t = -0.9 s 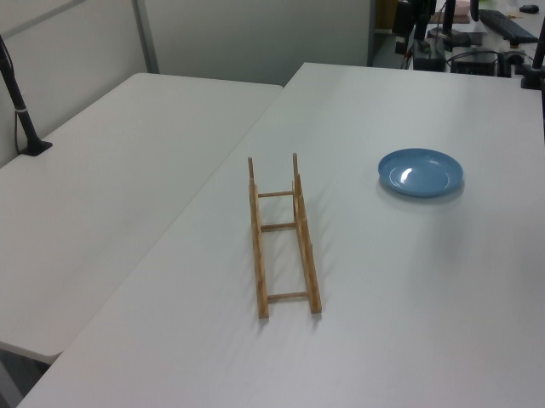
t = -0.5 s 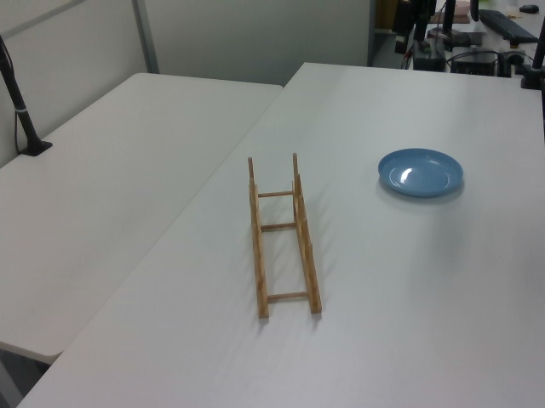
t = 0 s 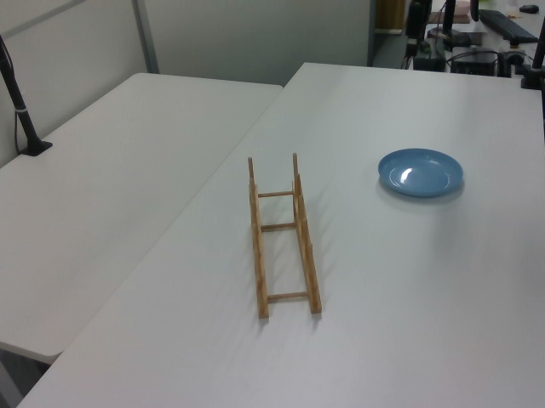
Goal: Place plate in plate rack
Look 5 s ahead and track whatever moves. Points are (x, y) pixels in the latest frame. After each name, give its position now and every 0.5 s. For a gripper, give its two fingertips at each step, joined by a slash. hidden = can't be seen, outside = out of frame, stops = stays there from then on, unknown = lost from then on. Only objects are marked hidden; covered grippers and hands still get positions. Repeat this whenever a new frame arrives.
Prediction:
blue plate: (421, 173) (421, 173) (421, 173) (421, 173) (417, 173) (411, 169) (401, 150) (361, 112) (318, 93) (279, 93) (273, 127)
gripper: (418, 41)/(410, 56) (430, 59)/(424, 75) (436, 112)/(432, 128) (436, 143)/(430, 156) (430, 159)/(426, 164) (422, 151)/(421, 153) (413, 128)/(412, 129) (380, 92)/(380, 93) (344, 63)/(343, 64) (313, 60)/(311, 62) (308, 99)/(307, 101)

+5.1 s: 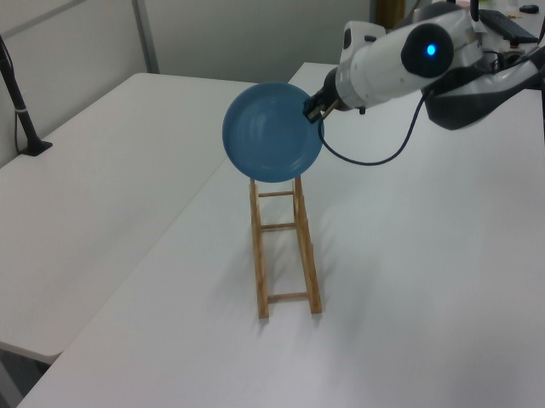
blue plate: (273, 133) (267, 133) (266, 130) (266, 126) (268, 141) (274, 161) stops
gripper: (309, 103)/(307, 104) (304, 108)/(302, 109) (304, 105)/(302, 106) (304, 100)/(302, 101) (302, 111)/(301, 112) (304, 126)/(300, 130) (313, 98)/(289, 116) (358, 59)/(320, 68) (423, 35)/(385, 41) (426, 27)/(404, 38) (414, 38)/(393, 50)

